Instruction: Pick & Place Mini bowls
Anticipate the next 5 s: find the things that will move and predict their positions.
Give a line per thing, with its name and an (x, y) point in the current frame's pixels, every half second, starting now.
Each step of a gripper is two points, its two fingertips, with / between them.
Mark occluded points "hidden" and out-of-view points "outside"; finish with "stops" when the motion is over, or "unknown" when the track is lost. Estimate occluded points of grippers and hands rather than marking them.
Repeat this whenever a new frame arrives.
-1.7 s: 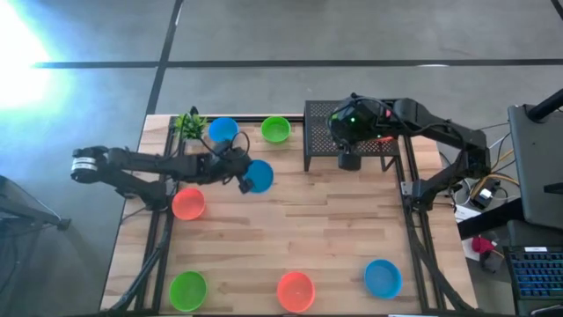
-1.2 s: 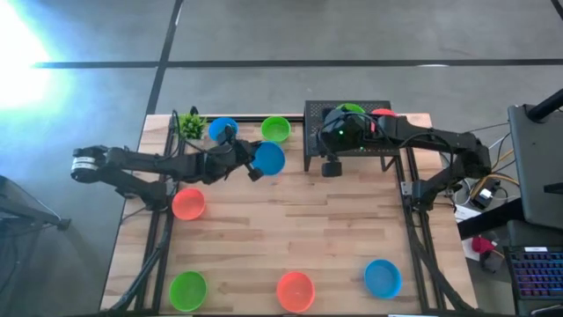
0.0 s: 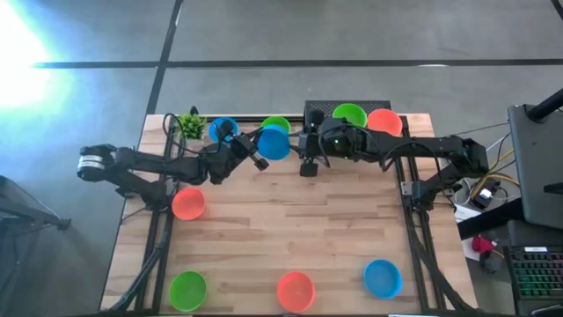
blue mini bowl: (273, 143) (275, 144) (277, 144) (278, 144) (279, 144) (280, 146) (282, 147) (284, 148) (285, 147) (285, 146) (290, 137)
robot's left gripper: (264, 128)/(264, 128) (266, 129)/(266, 129) (268, 135)/(268, 135) (269, 136)/(269, 136) (270, 136)/(270, 136) (272, 138)/(272, 138) (273, 139)/(274, 139) (273, 139)/(275, 140) (273, 137)/(274, 138) (272, 136)/(273, 137) (268, 133)/(269, 134)
robot's right gripper: (286, 144)/(287, 137) (288, 140)/(289, 134) (289, 139)/(290, 134) (290, 135)/(291, 134) (289, 137)/(291, 133) (291, 136)/(293, 132) (293, 132)/(293, 132) (293, 132)/(293, 132) (293, 131)/(293, 131) (293, 131)/(293, 131) (296, 126)/(296, 126)

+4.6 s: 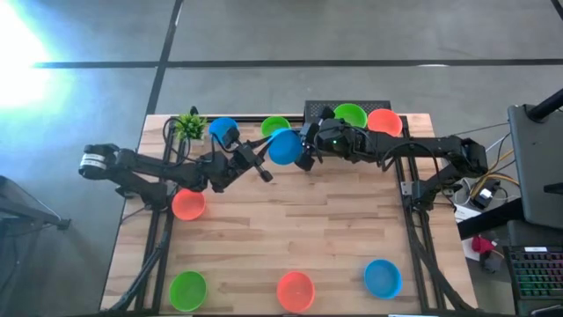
blue mini bowl: (285, 146) (291, 135) (301, 125) (316, 117) (317, 119) stops
robot's right gripper: (293, 131)/(293, 131) (298, 124)/(298, 124) (317, 106)/(317, 106) (326, 105)/(326, 105) (327, 109)/(327, 109) (327, 109)/(327, 109) (328, 111)/(328, 111) (327, 111)/(327, 111) (326, 112)/(329, 109) (320, 119)/(322, 117) (325, 120)/(327, 118)

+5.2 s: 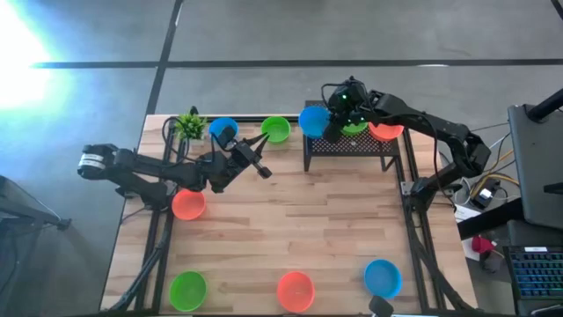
robot's left gripper: (267, 133)/(269, 135) (267, 133)/(268, 135) (267, 135)/(269, 137) (270, 145)/(271, 147) (271, 150)/(272, 152) (274, 165)/(275, 167) (278, 193)/(279, 195) (278, 201)/(279, 203) stops
robot's right gripper: (327, 120)/(329, 117) (332, 119)/(333, 117) (336, 149)/(336, 147) (347, 202)/(347, 202) (360, 238)/(360, 238) (369, 254)/(369, 254) (369, 254)/(369, 254) (377, 257)/(376, 252) (383, 260)/(381, 256) (384, 261)/(382, 256) (380, 266)/(378, 261)

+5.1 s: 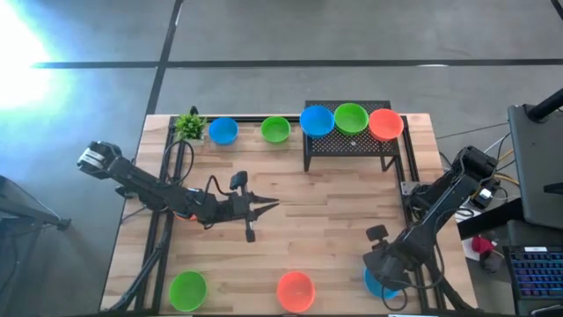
blue mini bowl: (383, 279) (383, 279) (380, 283) (366, 285) (344, 251) (331, 188) (320, 135) (318, 125) stops
robot's right gripper: (379, 265)/(377, 260) (374, 268)/(372, 264) (370, 267)/(370, 266) (361, 269)/(361, 269) (337, 233)/(337, 233) (322, 168)/(322, 168) (326, 115)/(326, 115) (325, 109)/(325, 109) (323, 108)/(323, 108) (323, 109)/(324, 107) (321, 103)/(323, 99)

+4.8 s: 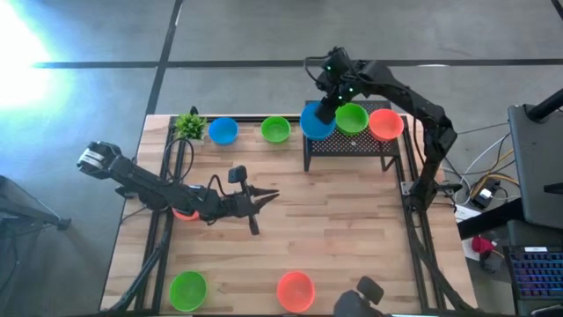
robot's left gripper: (278, 191)/(279, 193) (277, 187)/(278, 189) (274, 179)/(275, 181) (274, 174)/(275, 176) (274, 173)/(275, 176) (274, 173)/(275, 176) (274, 173)/(275, 176) (274, 173)/(275, 176) (274, 173)/(274, 175) (250, 150)/(252, 152) (250, 161)/(252, 162)
robot's right gripper: (322, 109)/(325, 105) (320, 96)/(322, 93) (318, 101)/(318, 101) (317, 104)/(317, 104) (316, 109)/(316, 109) (317, 106)/(317, 106) (318, 102)/(318, 102) (317, 104)/(317, 104) (319, 100)/(319, 100) (326, 105)/(326, 105) (332, 119)/(332, 119)

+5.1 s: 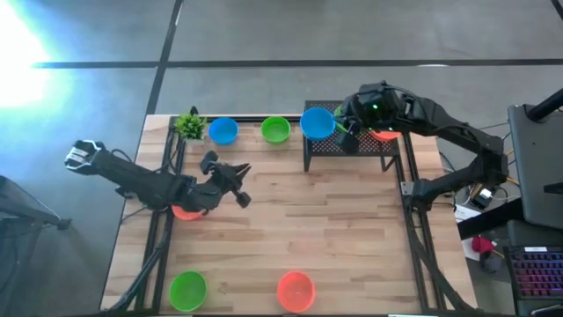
red mini bowl: (188, 204) (188, 204) (188, 204) (188, 204) (188, 204) (188, 204) (188, 204) (192, 203) (197, 202) (231, 193) (268, 192)
robot's left gripper: (249, 164)/(250, 166) (235, 182)/(235, 183) (223, 189)/(223, 189) (220, 197)/(220, 197) (208, 203)/(208, 203) (205, 203)/(208, 205) (203, 205)/(207, 207) (208, 210)/(212, 213) (215, 212)/(215, 212) (245, 208)/(245, 208) (280, 209)/(280, 209)
robot's right gripper: (334, 120)/(334, 120) (331, 136)/(332, 136) (329, 143)/(329, 143) stops

